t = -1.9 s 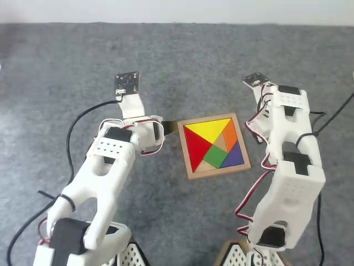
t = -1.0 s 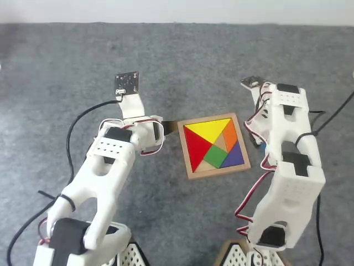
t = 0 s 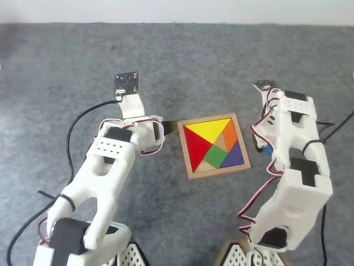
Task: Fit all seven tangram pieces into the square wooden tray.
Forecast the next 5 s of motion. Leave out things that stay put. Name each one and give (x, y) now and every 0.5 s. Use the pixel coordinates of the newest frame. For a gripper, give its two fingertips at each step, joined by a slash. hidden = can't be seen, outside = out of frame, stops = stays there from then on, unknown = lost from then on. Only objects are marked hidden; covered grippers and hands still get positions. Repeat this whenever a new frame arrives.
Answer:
right gripper: (260, 152)/(278, 146) (264, 159)/(282, 152) (265, 151)/(282, 145) (258, 156)/(275, 150) (262, 155)/(278, 148) (263, 154)/(279, 147) (265, 152)/(280, 145) (261, 151)/(278, 145) (255, 149)/(275, 145) (253, 151)/(274, 147) (256, 150)/(276, 148)

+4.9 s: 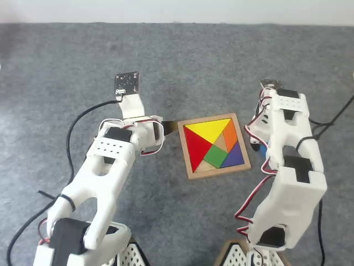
small blue triangle tangram piece: (268, 150) (268, 150) (268, 150) (268, 149) (268, 147) (267, 145) (267, 145) (267, 145) (265, 144) (261, 132) hidden
left gripper: (179, 125)/(133, 143) (179, 125)/(133, 143) (179, 125)/(133, 143) (179, 125)/(133, 143) (179, 125)/(133, 143) (179, 125)/(133, 143) (179, 125)/(133, 143) (179, 125)/(133, 143) (179, 125)/(133, 143) (179, 125)/(133, 143) (166, 117)/(123, 139)
right gripper: (256, 150)/(275, 147) (258, 151)/(276, 149) (257, 152)/(276, 149) (258, 153)/(276, 150) (259, 149)/(276, 148) (258, 145)/(275, 146) (257, 144)/(273, 146) (257, 144)/(273, 146) (258, 145)/(271, 145) (250, 132)/(265, 131) (204, 153)/(213, 143)

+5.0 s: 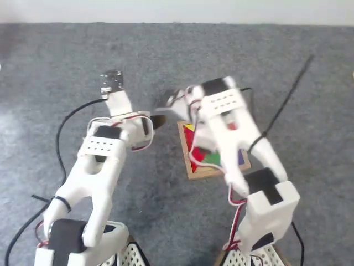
small blue triangle tangram piece: hidden hidden (204, 159) (196, 161) (203, 165) (205, 166) stops
left gripper: (166, 117)/(123, 139) (162, 116)/(119, 137) (162, 116)/(119, 137) (158, 112)/(115, 135) (129, 102)/(89, 130) (116, 95)/(77, 125) (136, 117)/(92, 138) (150, 138)/(105, 151) (148, 140)/(104, 152) (144, 139)/(101, 151) (142, 139)/(100, 151)
right gripper: (204, 153)/(213, 143) (201, 166)/(205, 152) (193, 161)/(208, 155) (189, 156)/(203, 163) (192, 157)/(207, 163) (226, 131)/(241, 132) (248, 144)/(262, 141) (250, 174)/(263, 173) (252, 183)/(264, 181) (251, 185)/(263, 183) (251, 186)/(263, 184)

